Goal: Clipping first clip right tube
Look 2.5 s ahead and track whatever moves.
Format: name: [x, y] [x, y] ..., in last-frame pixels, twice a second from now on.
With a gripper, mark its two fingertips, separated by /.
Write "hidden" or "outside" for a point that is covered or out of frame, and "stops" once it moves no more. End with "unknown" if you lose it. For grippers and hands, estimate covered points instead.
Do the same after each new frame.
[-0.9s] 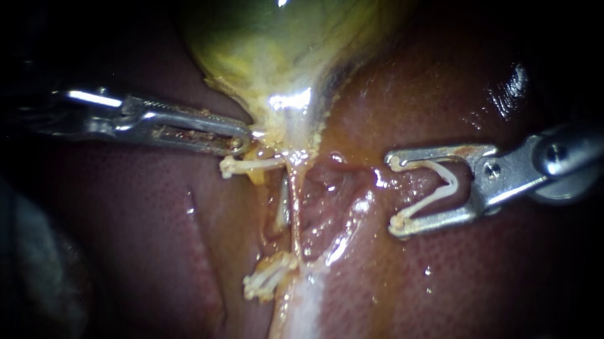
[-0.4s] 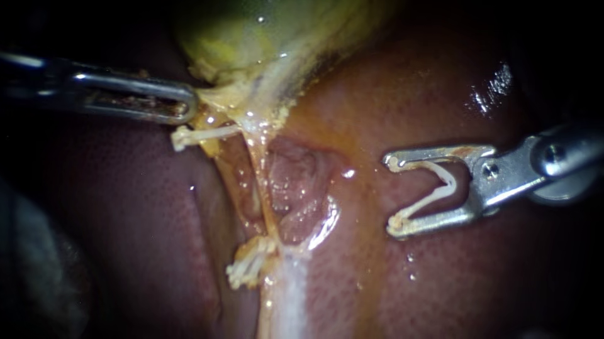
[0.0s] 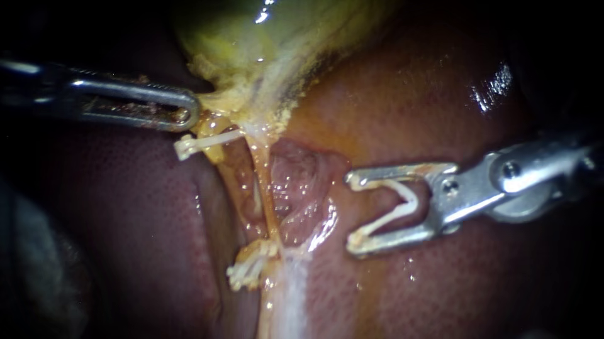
white surgical clip: [383, 209] [311, 227] [276, 229] [271, 238] [266, 246] [263, 251]
right gripper: [347, 179]/[348, 248] [283, 202]/[277, 262] [245, 204]/[237, 262] [236, 221]/[230, 264] [227, 238]/[224, 265] [222, 249]/[220, 266]

